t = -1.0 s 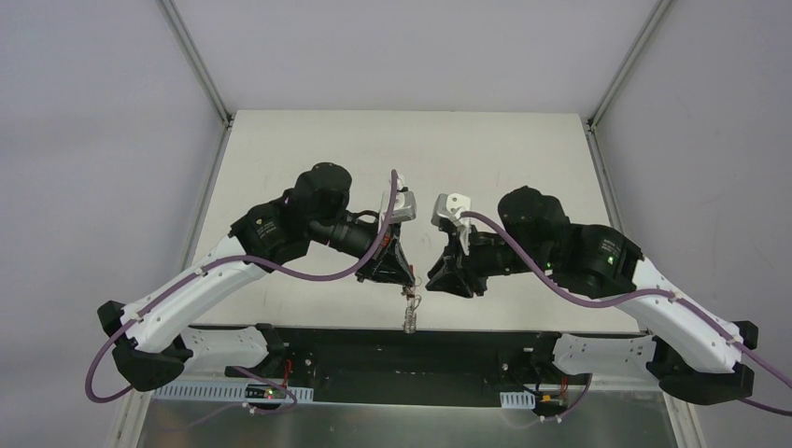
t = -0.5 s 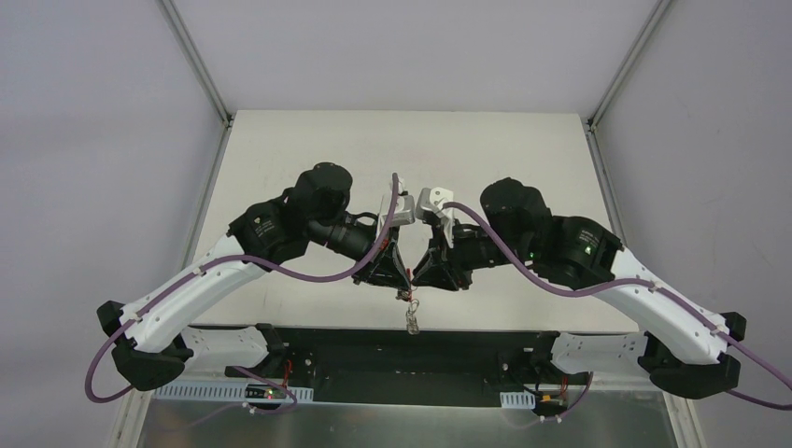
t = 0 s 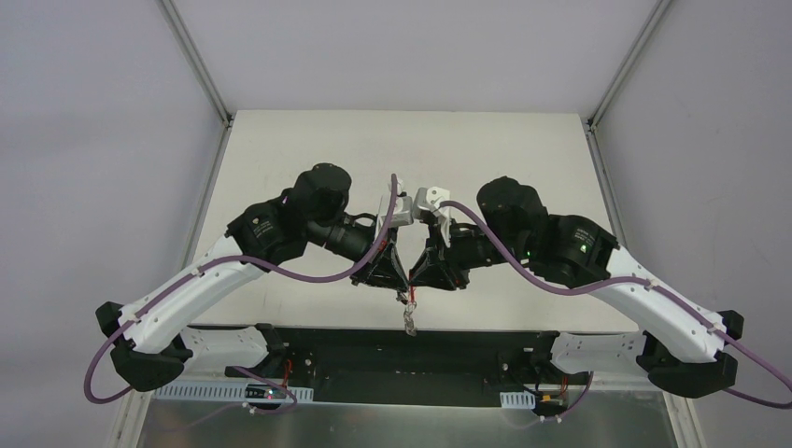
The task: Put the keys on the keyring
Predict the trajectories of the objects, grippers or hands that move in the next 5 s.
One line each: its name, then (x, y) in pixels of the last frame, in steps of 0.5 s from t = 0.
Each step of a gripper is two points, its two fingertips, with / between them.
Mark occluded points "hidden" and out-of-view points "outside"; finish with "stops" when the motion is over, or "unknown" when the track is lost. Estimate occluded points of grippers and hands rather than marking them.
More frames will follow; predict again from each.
metal keyring holder with red handle: (408, 301) (405, 302) (402, 302) (402, 301) (409, 296) (412, 289) (412, 283) (418, 284) (419, 285) (410, 281) (415, 267)
robot's left gripper: (411, 288)/(411, 288) (410, 288)/(410, 288) (407, 288)/(407, 288) (406, 287)/(406, 287) (401, 273)/(400, 283) (404, 253)/(404, 268) (411, 247)/(410, 262) (406, 247)/(404, 263) (408, 243)/(407, 258) (398, 239)/(398, 255) (387, 229)/(390, 249)
robot's right gripper: (409, 281)/(410, 276) (407, 282)/(407, 277) (403, 282)/(403, 278) (403, 283)/(403, 283) (411, 281)/(411, 281) (421, 269)/(421, 269) (419, 254)/(419, 254) (417, 251)/(417, 251) (413, 251)/(413, 251) (415, 249)/(415, 249) (424, 238)/(424, 238)

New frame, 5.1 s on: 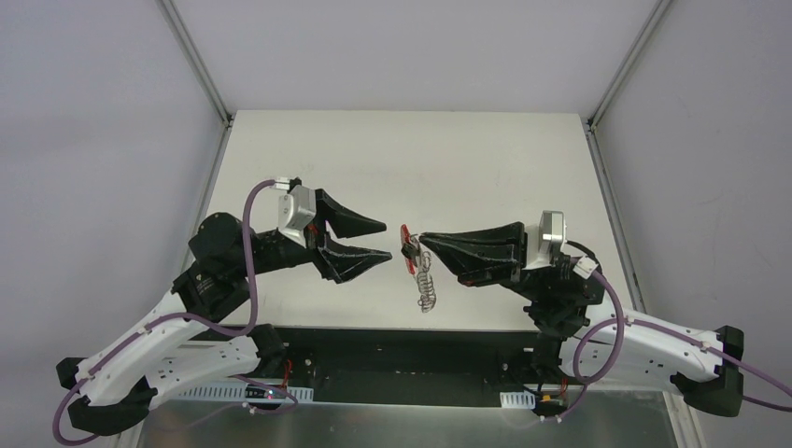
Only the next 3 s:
metal keyring holder with red handle: (417, 264) (409, 263) (404, 264) (402, 246) (416, 250) (414, 258) (417, 260)
robot's left gripper: (387, 227)/(391, 250) (391, 228)/(397, 259) (385, 223)/(396, 263) (379, 225)/(395, 262) (368, 224)/(389, 255) (362, 221)/(387, 249) (350, 219)/(382, 238)
robot's right gripper: (424, 237)/(424, 237) (420, 248)/(420, 248) (414, 237)/(414, 237) (409, 218)/(409, 218) (422, 225)/(422, 225) (424, 221)/(438, 221) (420, 202)/(455, 204)

